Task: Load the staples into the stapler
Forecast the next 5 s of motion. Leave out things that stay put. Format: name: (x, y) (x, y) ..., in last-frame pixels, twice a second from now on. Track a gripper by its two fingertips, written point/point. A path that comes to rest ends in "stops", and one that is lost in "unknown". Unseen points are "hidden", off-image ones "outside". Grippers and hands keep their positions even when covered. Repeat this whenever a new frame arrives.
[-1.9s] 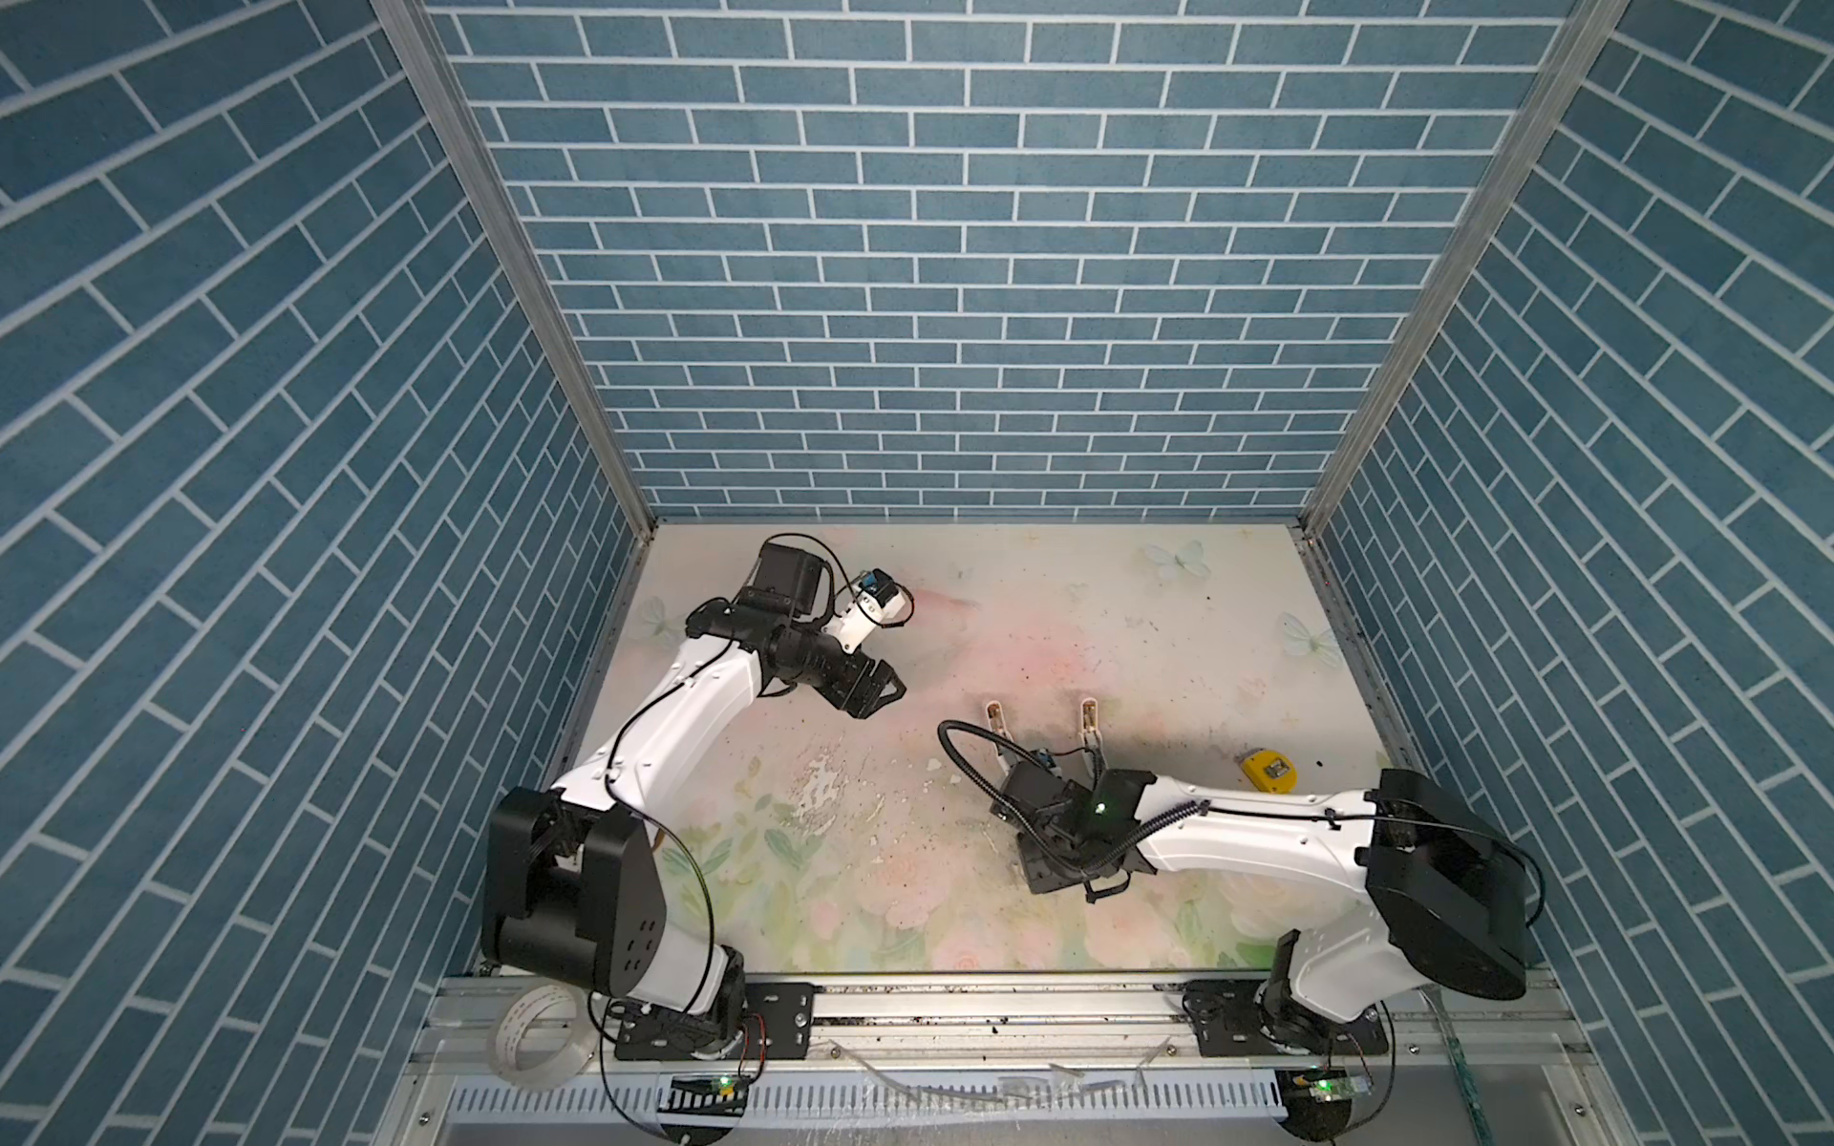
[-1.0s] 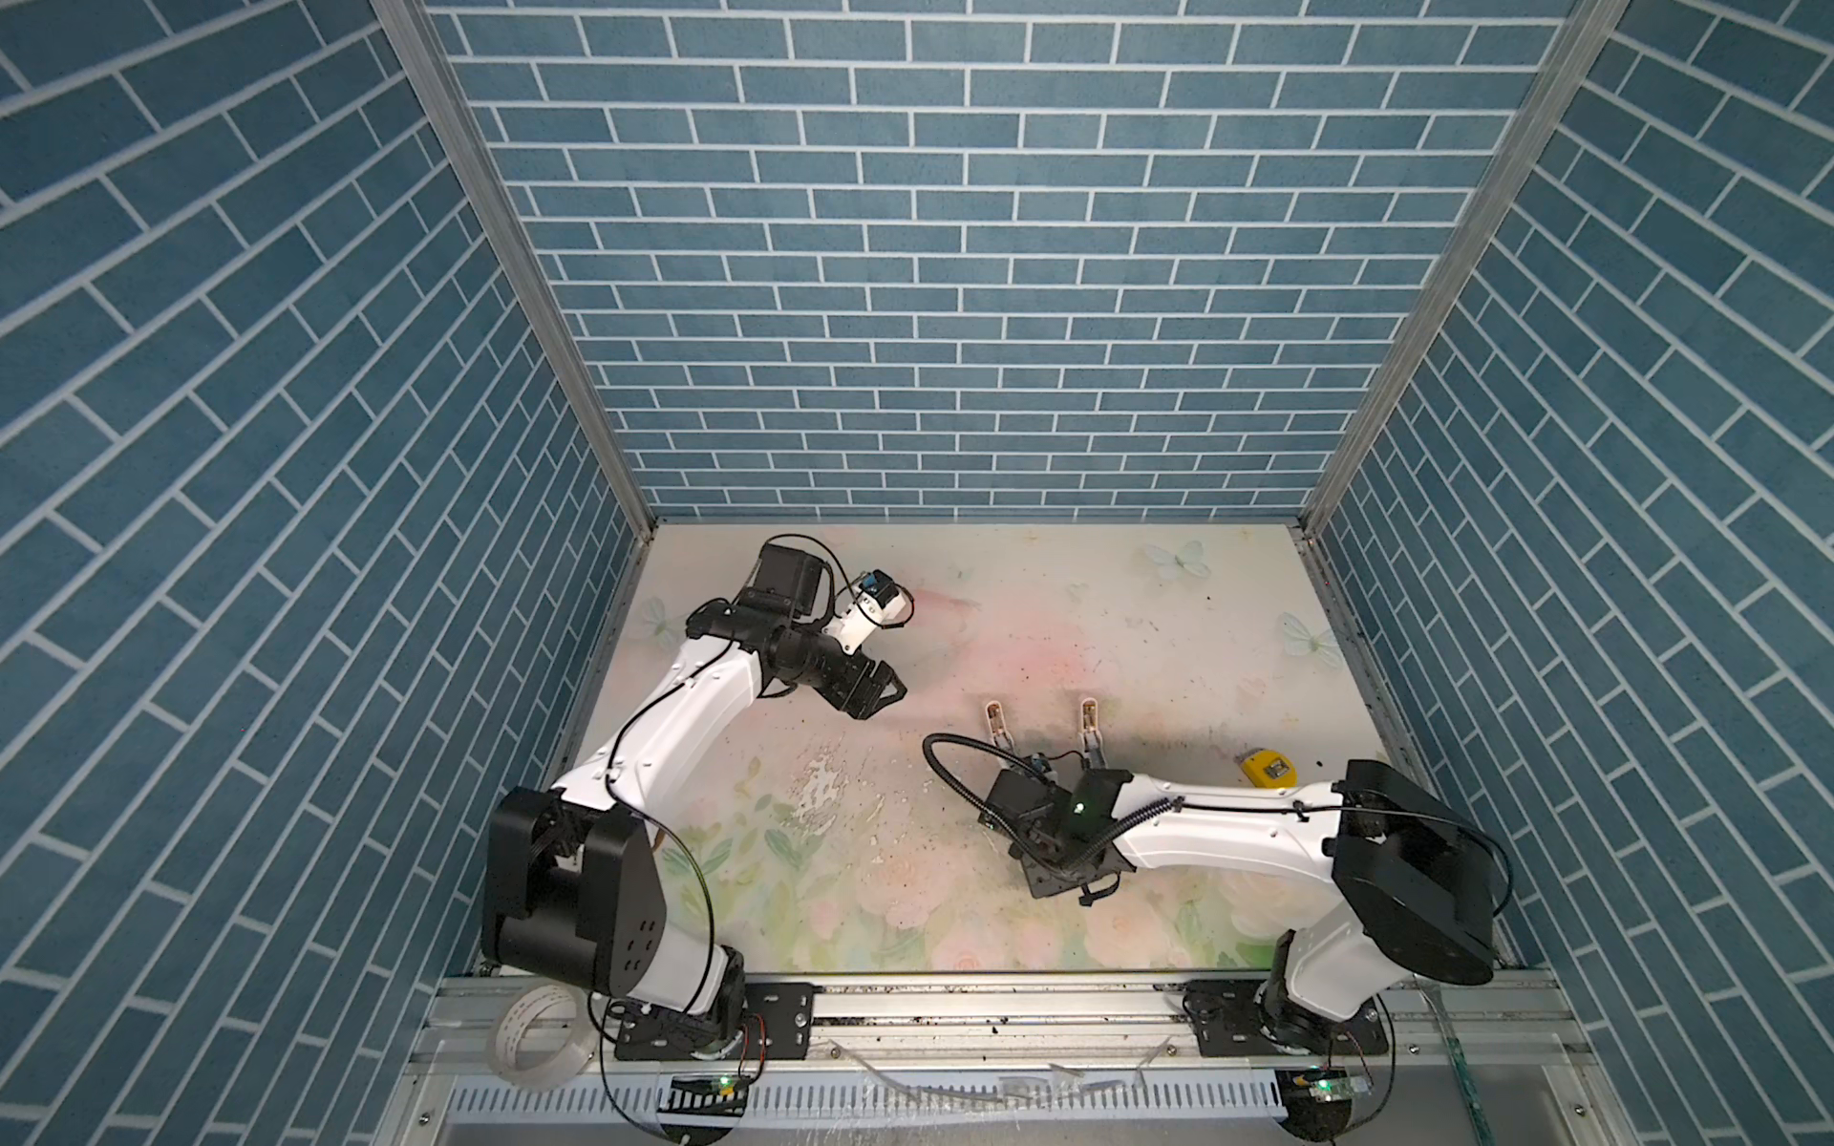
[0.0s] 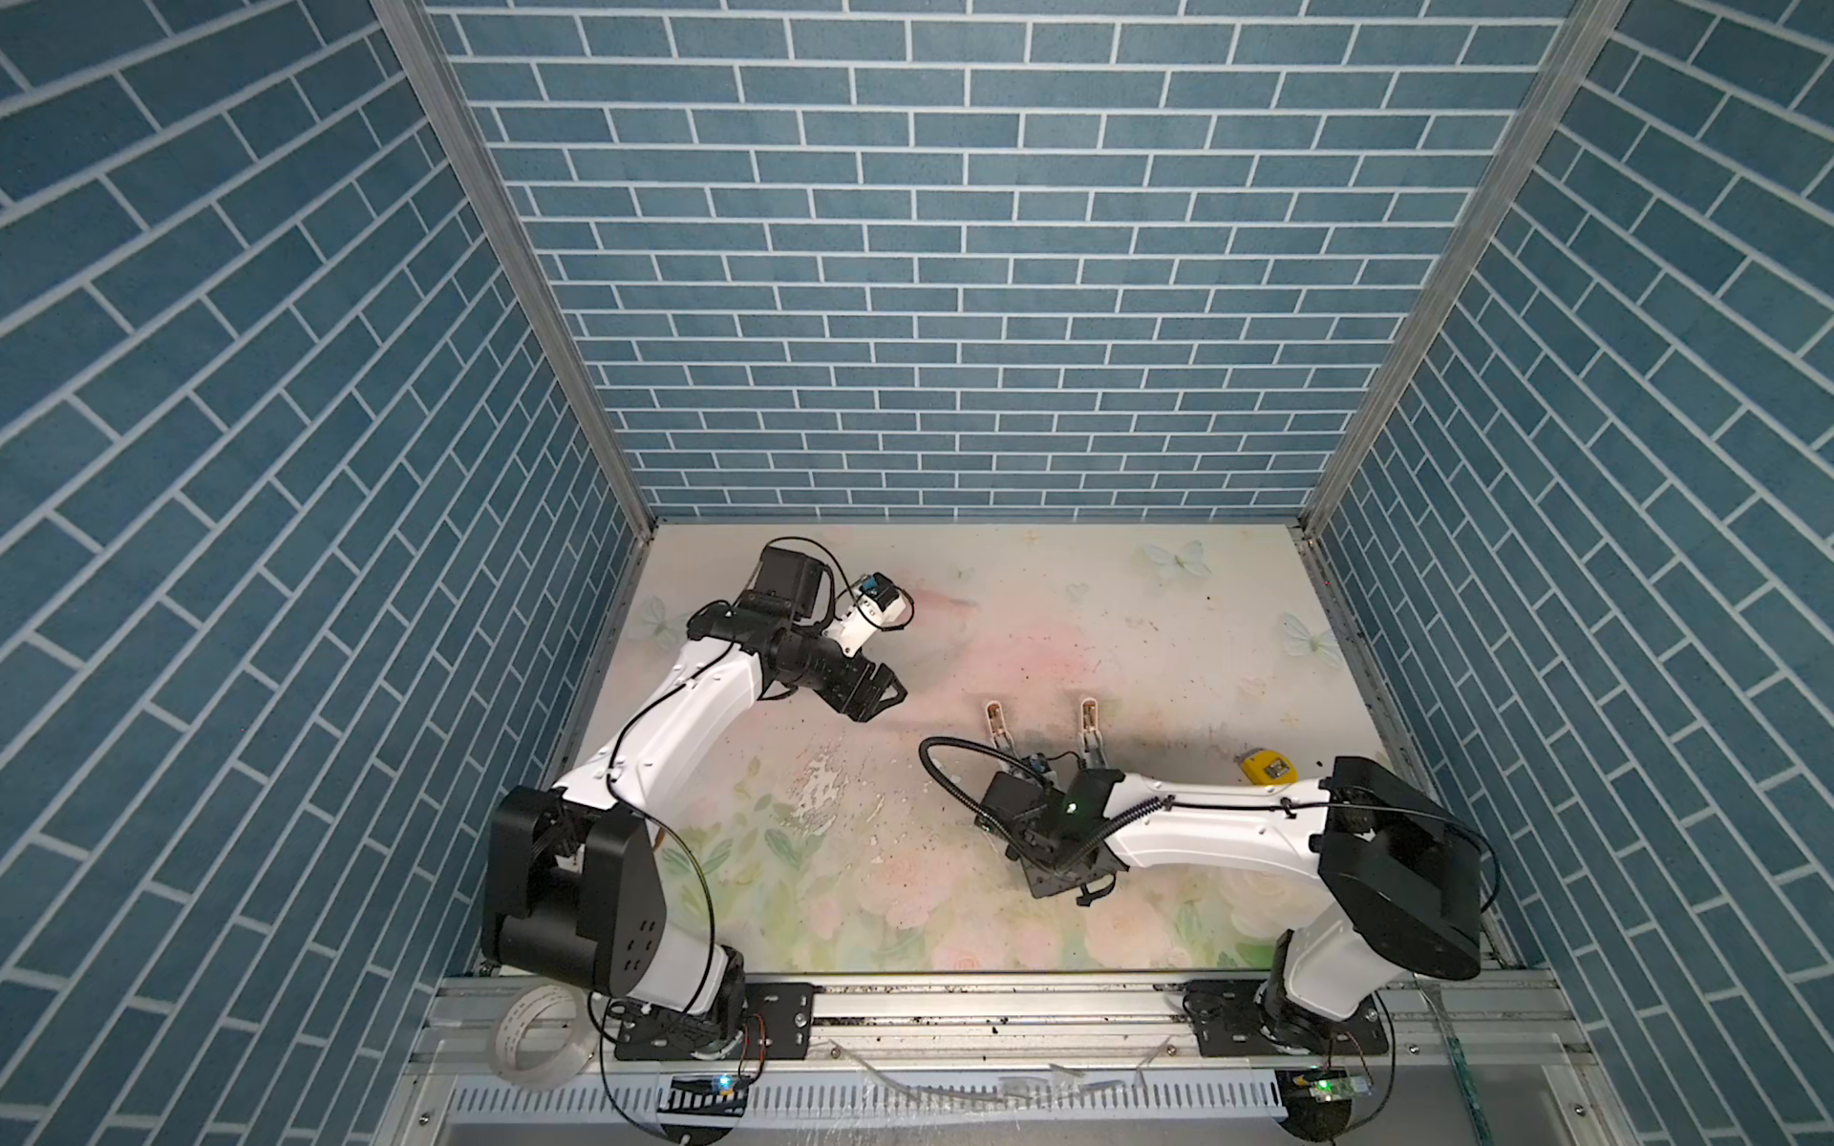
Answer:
robot's right gripper: (1051, 867)/(1068, 861) (1050, 866)/(1069, 860) (1050, 866)/(1067, 861) (1049, 864)/(1062, 860) (1051, 862)/(1060, 859) (1042, 844)/(1050, 842) (1045, 842)/(1054, 840) (1040, 791)/(1049, 790) (1068, 737)/(1076, 737) (1092, 735)/(1100, 735) (1091, 735)/(1099, 734)

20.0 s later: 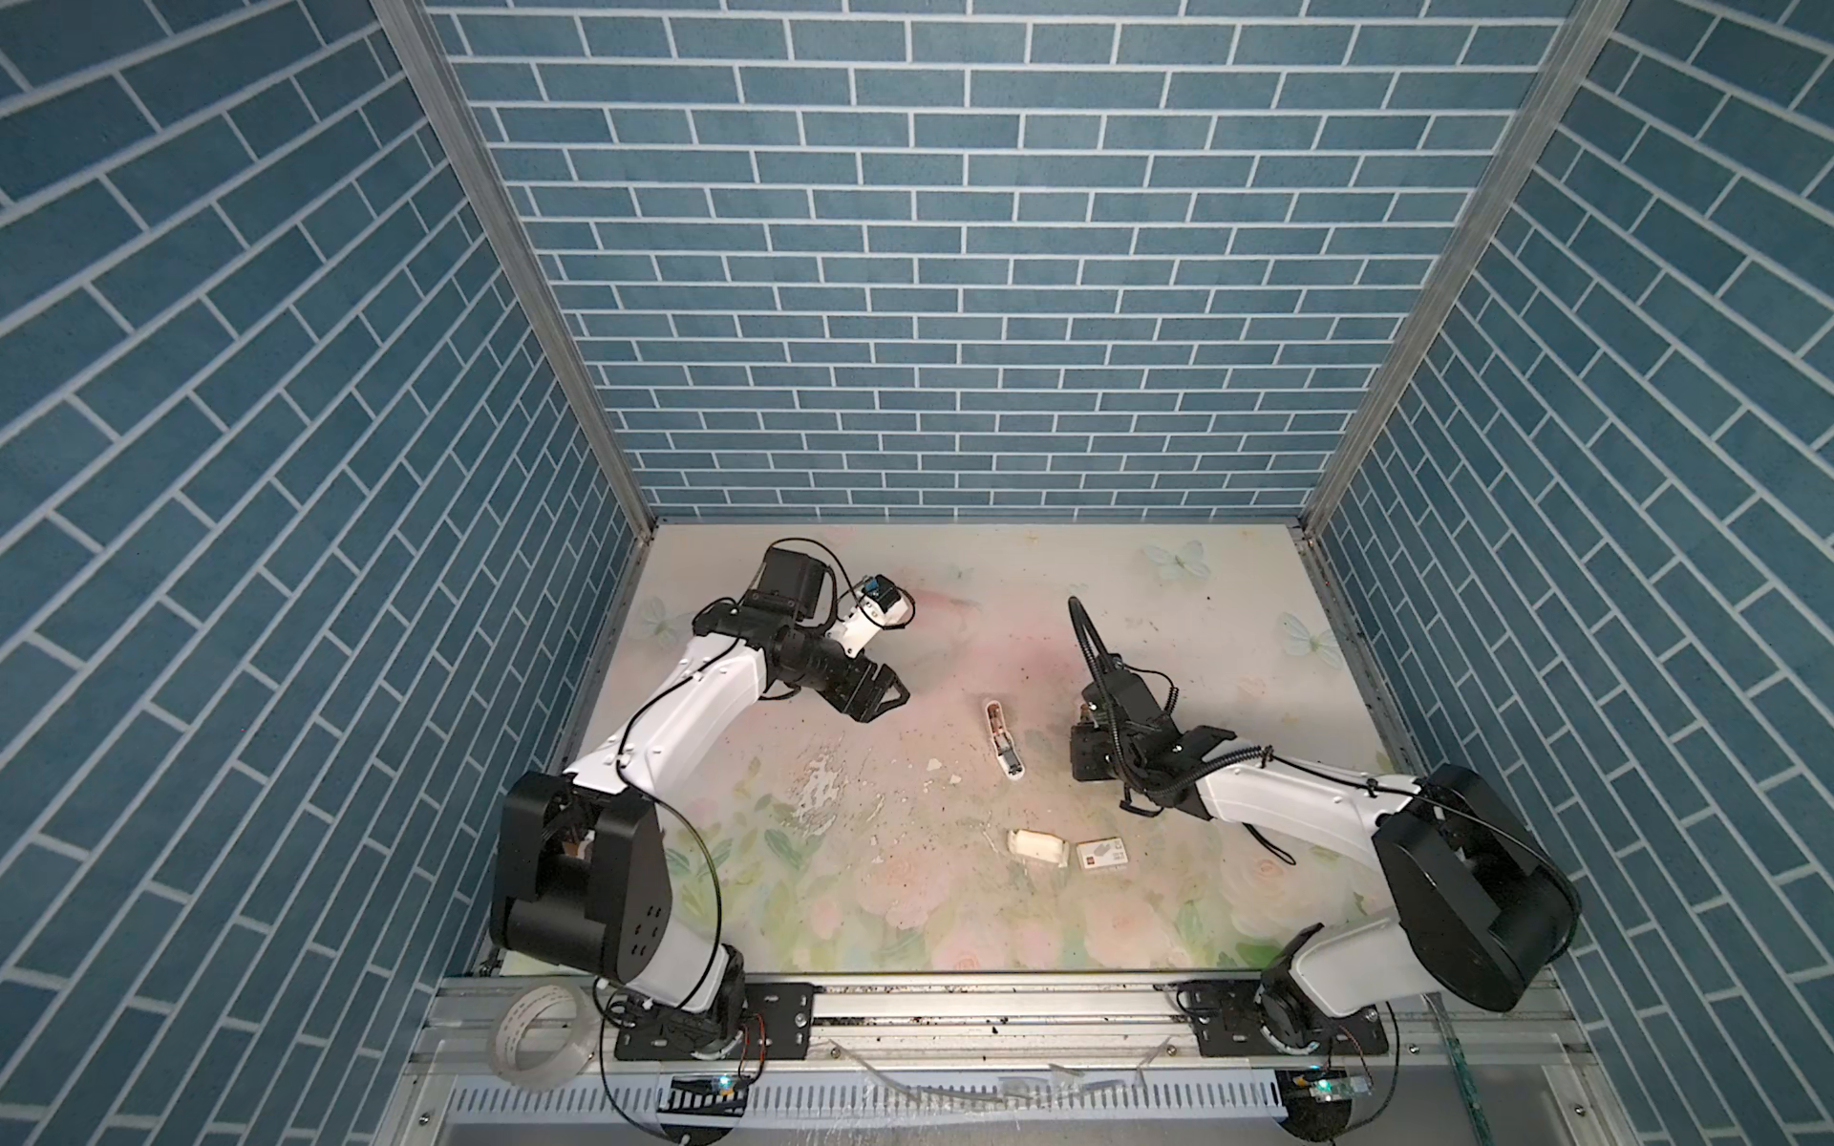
opened pink mini stapler: (1003, 739) (1003, 739) (1003, 739) (1003, 739) (1003, 739) (1003, 739) (1002, 738) (998, 734) (956, 754) (939, 766) (937, 768)
robot's left gripper: (868, 668)/(905, 698) (868, 668)/(905, 698) (868, 668)/(905, 698) (867, 667)/(904, 697) (850, 648)/(890, 683) (830, 641)/(873, 680) (832, 655)/(874, 695) (838, 665)/(878, 705) (826, 658)/(868, 700) (814, 671)/(854, 719) (823, 672)/(859, 719)
robot's right gripper: (1076, 741)/(1094, 740) (1073, 741)/(1091, 740) (1074, 745)/(1091, 744) (1071, 737)/(1089, 735) (1031, 744)/(1060, 738) (1002, 759)/(1033, 749) (990, 753)/(1019, 742) (989, 757)/(1008, 748) (954, 779)/(968, 767) (930, 799)/(950, 776) (934, 791)/(956, 768)

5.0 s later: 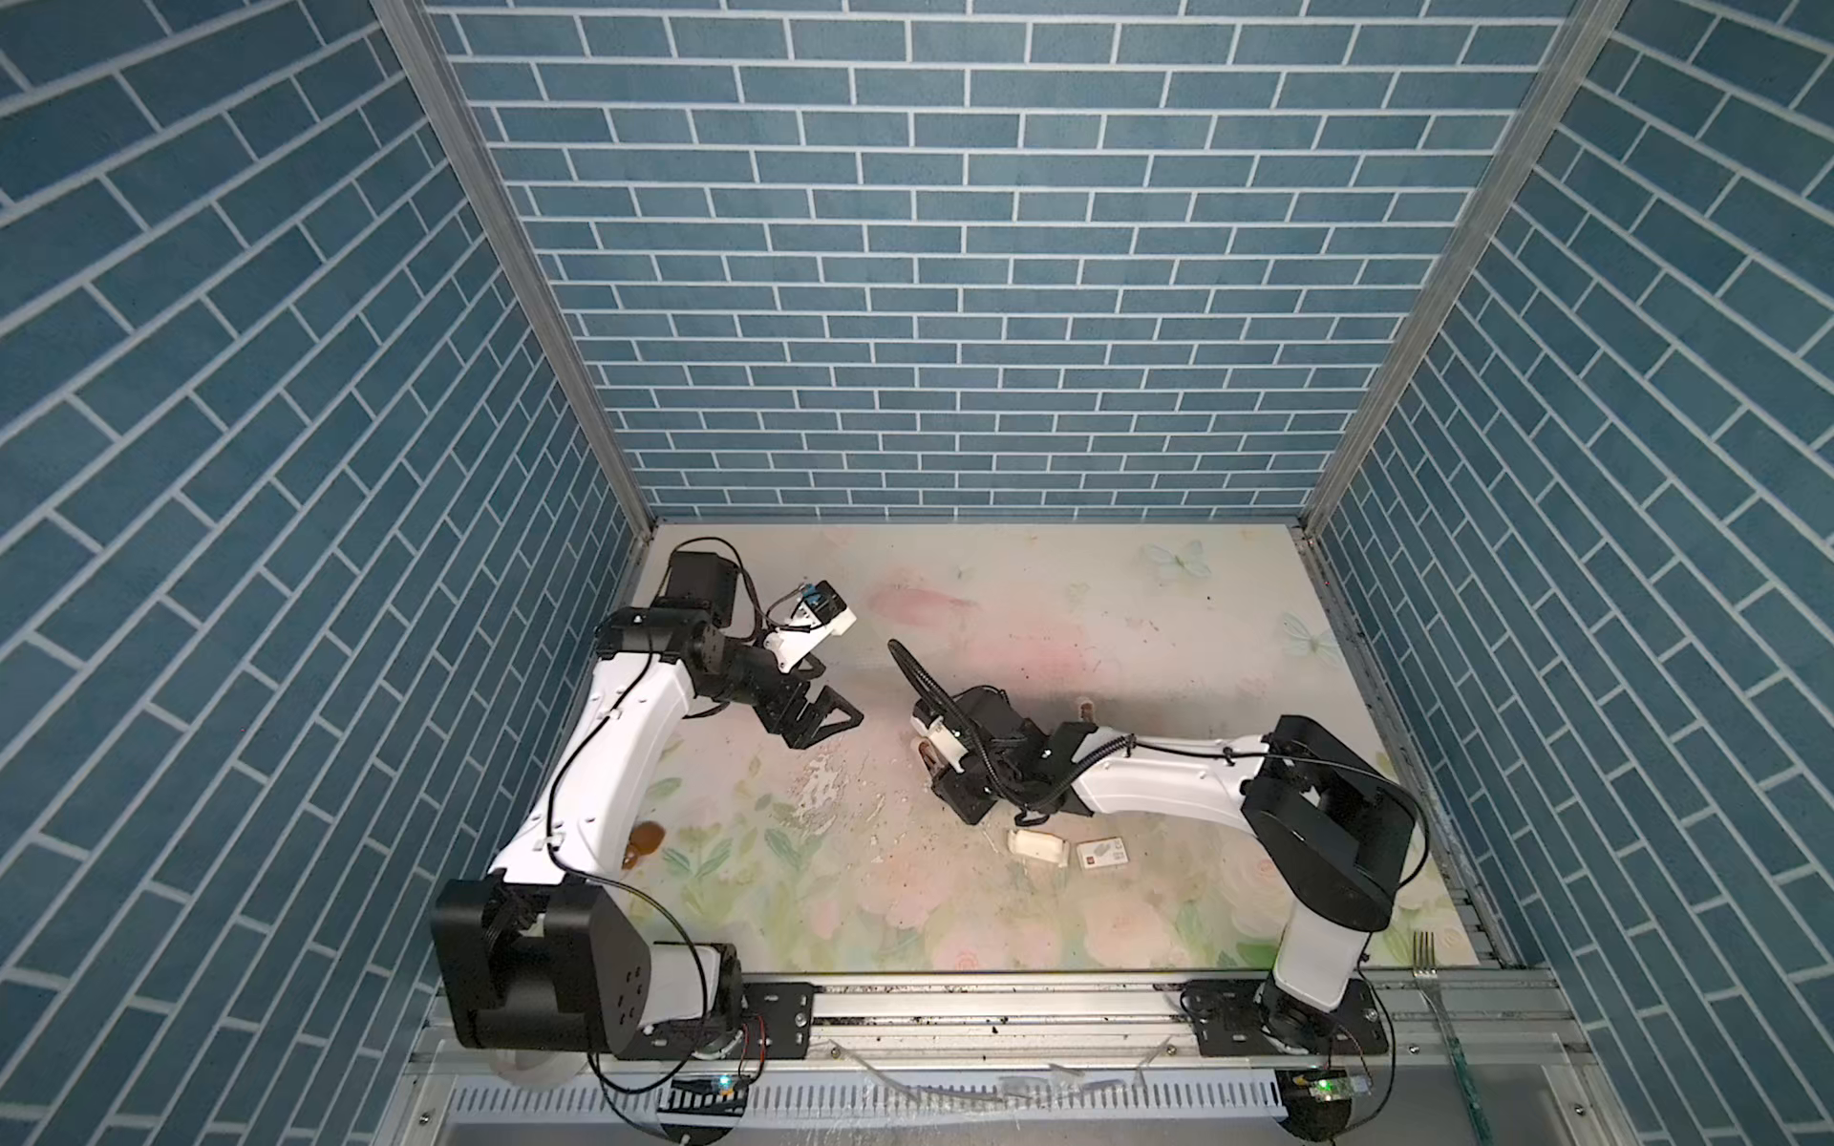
robot's left gripper: (823, 672)/(859, 719) (837, 681)/(867, 724) (843, 681)/(873, 721) (858, 693)/(884, 735) (864, 711)/(889, 753) (875, 724)/(895, 764) (880, 728)/(898, 766) (885, 731)/(901, 768) stops
robot's right gripper: (934, 791)/(956, 768) (955, 807)/(967, 799) (952, 830)/(962, 827) (961, 811)/(971, 809) (965, 796)/(975, 795) (980, 795)/(990, 794) (969, 781)/(979, 782) stops

